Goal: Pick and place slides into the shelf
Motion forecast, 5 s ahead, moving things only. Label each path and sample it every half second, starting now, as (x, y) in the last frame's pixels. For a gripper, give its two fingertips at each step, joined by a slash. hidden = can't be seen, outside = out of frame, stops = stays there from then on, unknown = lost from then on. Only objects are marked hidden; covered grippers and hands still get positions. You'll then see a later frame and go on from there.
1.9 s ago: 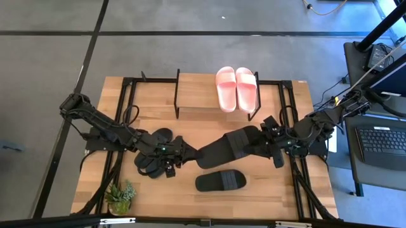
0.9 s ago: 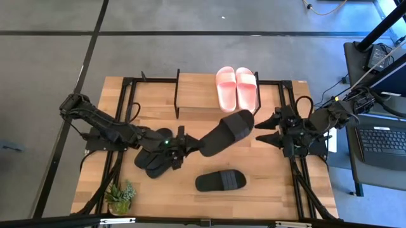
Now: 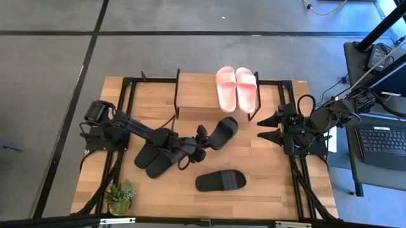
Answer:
black slide sandal: (223, 134) (227, 128) (232, 124) stops
robot's left gripper: (213, 142)/(213, 143) (221, 137)/(221, 139) (227, 132)/(226, 134) (227, 130)/(227, 133) (227, 130)/(227, 133) (227, 130)/(227, 133) stops
robot's right gripper: (258, 135)/(257, 125) (253, 138)/(253, 128) (250, 140)/(251, 130) (250, 140)/(251, 130) (243, 148)/(244, 135) (243, 154)/(245, 142) (237, 150)/(238, 139) (241, 145)/(244, 134) (237, 140)/(239, 130) (235, 140)/(236, 129) (235, 139)/(236, 129)

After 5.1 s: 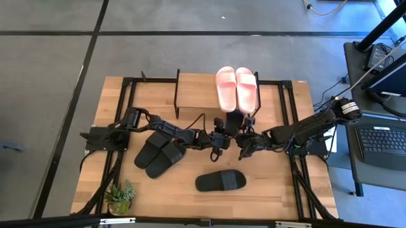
robot's left gripper: (230, 131)/(230, 133) (230, 130)/(230, 133) (232, 131)/(231, 136) (226, 128)/(225, 137) (221, 125)/(218, 136) (200, 105)/(198, 117) (192, 94)/(192, 106) stops

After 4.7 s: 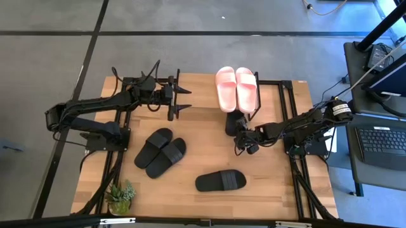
robot's left gripper: (191, 93)/(191, 105) (191, 93)/(191, 105) (191, 96)/(191, 107) (191, 96)/(191, 108) (191, 96)/(191, 108) (191, 96)/(191, 108) (191, 97)/(191, 109) (194, 111)/(192, 123) (194, 128)/(190, 140) (193, 134)/(188, 146) (194, 132)/(189, 144)
robot's right gripper: (238, 136)/(236, 131) (231, 145)/(232, 139) (228, 148)/(229, 142) (229, 141)/(231, 135) (232, 137)/(234, 131) (232, 136)/(234, 130) (231, 137)/(233, 131) (236, 156)/(237, 152) (239, 182)/(241, 178) (233, 185)/(236, 182) (232, 183)/(235, 180)

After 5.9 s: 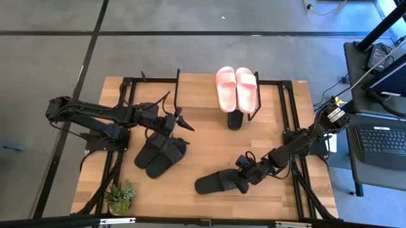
black slide sandal: (219, 181) (218, 184) (217, 184) (223, 170) (227, 150) (227, 141) (226, 140) (223, 142) (223, 142) stops
robot's left gripper: (194, 131)/(190, 143) (194, 133)/(190, 146) (194, 134)/(190, 146) (194, 134)/(191, 147) (190, 136)/(189, 146) (197, 137)/(196, 144) (198, 139)/(196, 145) (200, 135)/(199, 142) (200, 139)/(199, 142) (200, 139)/(199, 141) (198, 136)/(198, 137)
robot's right gripper: (233, 180)/(234, 180) (231, 183)/(231, 183) (230, 183)/(230, 183) (236, 173)/(236, 173) (241, 150)/(241, 150) (242, 143)/(242, 143) (242, 141)/(242, 141) (239, 144)/(239, 144) (239, 145)/(239, 145) (239, 145)/(239, 144) (246, 143)/(243, 138)

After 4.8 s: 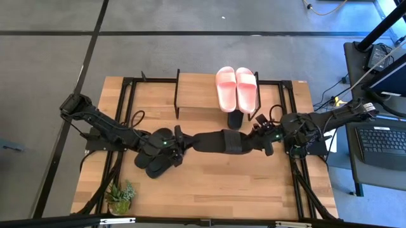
black slide sandal: (223, 142) (218, 138) (213, 134) (207, 127) (207, 124) stops
robot's left gripper: (199, 139)/(199, 141) (196, 133)/(196, 135) (196, 140)/(195, 142) (194, 133)/(194, 135) (197, 131)/(197, 133) (200, 132)/(200, 136) (202, 133)/(202, 136) (203, 133)/(203, 136) stops
robot's right gripper: (240, 146)/(239, 143) (258, 130)/(253, 124) (257, 131)/(253, 124) (254, 133)/(251, 126) (253, 134)/(250, 127) (247, 140)/(246, 131) (234, 153)/(233, 142) (223, 145)/(223, 134) (215, 141)/(215, 131) (209, 140)/(210, 130) (209, 138)/(210, 130)

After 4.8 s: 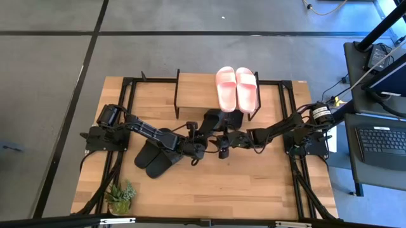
black slide sandal: (210, 124) (210, 124) (211, 124) (211, 125) (213, 127) (216, 124) (217, 121) (218, 120) stops
robot's left gripper: (204, 133)/(204, 136) (206, 133)/(206, 136) (206, 133)/(206, 137) (205, 132)/(206, 141) (204, 125)/(205, 134) stops
robot's right gripper: (209, 140)/(210, 131) (209, 136)/(210, 131) (209, 135)/(209, 132) (209, 135)/(210, 132) (212, 143)/(212, 140) (219, 140)/(218, 137) (220, 135)/(219, 132) (221, 132)/(220, 129) (221, 130)/(220, 128) (221, 132)/(219, 127) (221, 136)/(219, 130)

